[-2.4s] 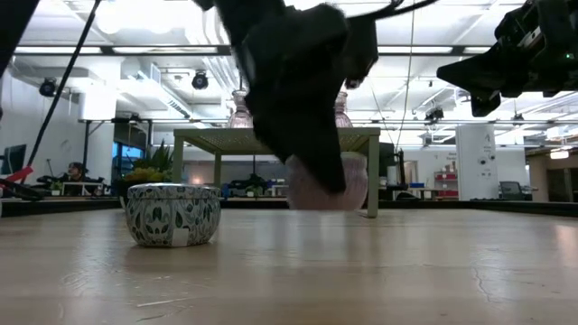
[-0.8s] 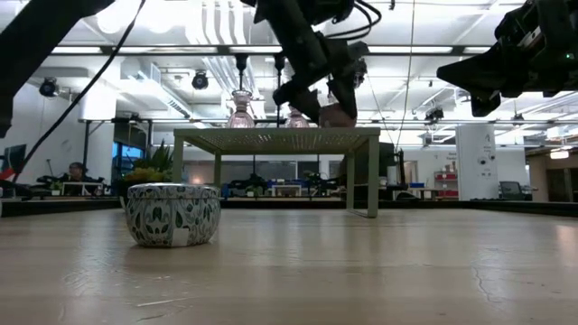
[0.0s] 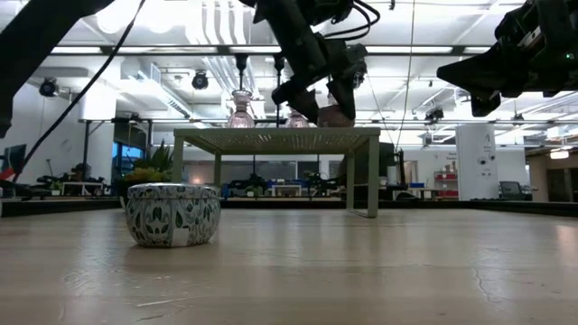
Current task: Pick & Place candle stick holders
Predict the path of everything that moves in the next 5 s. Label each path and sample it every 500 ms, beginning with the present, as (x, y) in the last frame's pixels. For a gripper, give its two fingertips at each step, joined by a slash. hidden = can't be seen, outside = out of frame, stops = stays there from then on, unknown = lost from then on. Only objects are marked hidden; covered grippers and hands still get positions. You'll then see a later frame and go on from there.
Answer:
green and white patterned candle tin: (173, 215) (173, 215) (173, 215) (173, 215) (173, 215) (173, 215) (172, 216) (173, 216) (174, 215) (205, 169) (277, 97)
robot's left gripper: (323, 125)/(350, 117) (324, 122)/(353, 114) (328, 109)/(356, 99) (296, 80)/(316, 64) (226, 81)/(217, 51) (168, 173)/(139, 171) (179, 207)/(155, 213) (189, 225)/(169, 236) (200, 222)/(188, 231) (226, 182)/(218, 181) (284, 108)/(290, 101)

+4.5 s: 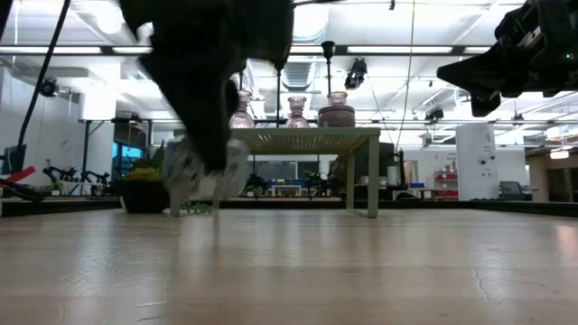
green and white patterned candle tin: (205, 169) (277, 97) (283, 107) (288, 117) stops
robot's left gripper: (226, 182)/(218, 181) (284, 108)/(290, 101) (284, 113)/(299, 110) (286, 121)/(304, 115) (285, 121)/(304, 116) (284, 121)/(305, 116) (293, 104)/(314, 95) (270, 89)/(284, 71) (209, 50)/(205, 27) (87, 74)/(67, 37) outside

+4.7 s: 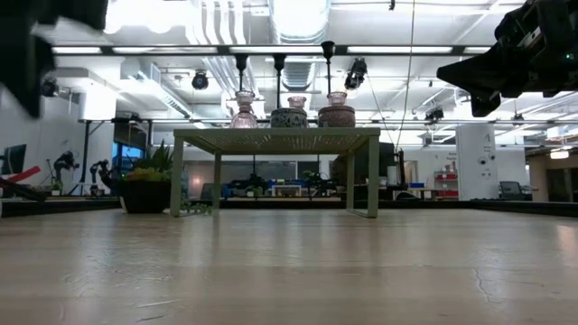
pale pink floral candle tin: hidden hidden hidden hidden hidden hidden (47, 175) (199, 96) (231, 104) (234, 112) (238, 120)
robot's left gripper: (39, 116)/(23, 88) outside outside outside outside outside (54, 204)/(42, 181) (200, 118)/(212, 94) (228, 115)/(248, 98) (240, 122)/(261, 109) (232, 131)/(252, 124)

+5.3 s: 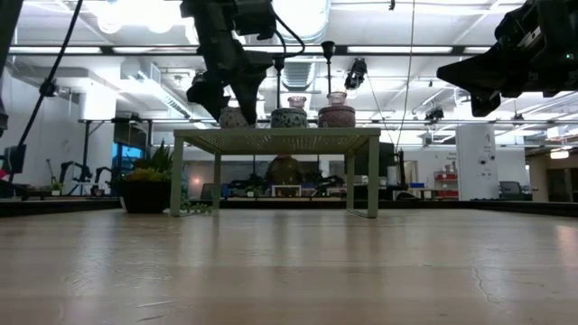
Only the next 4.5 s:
robot's left gripper: (232, 131)/(253, 124) (232, 131)/(255, 122) (242, 112)/(264, 98) (251, 99)/(266, 85) (274, 33)/(274, 32) (206, 43)/(205, 41) (169, 42)/(167, 40) (151, 74)/(150, 72) (147, 102)/(146, 101) (147, 102)/(146, 102)

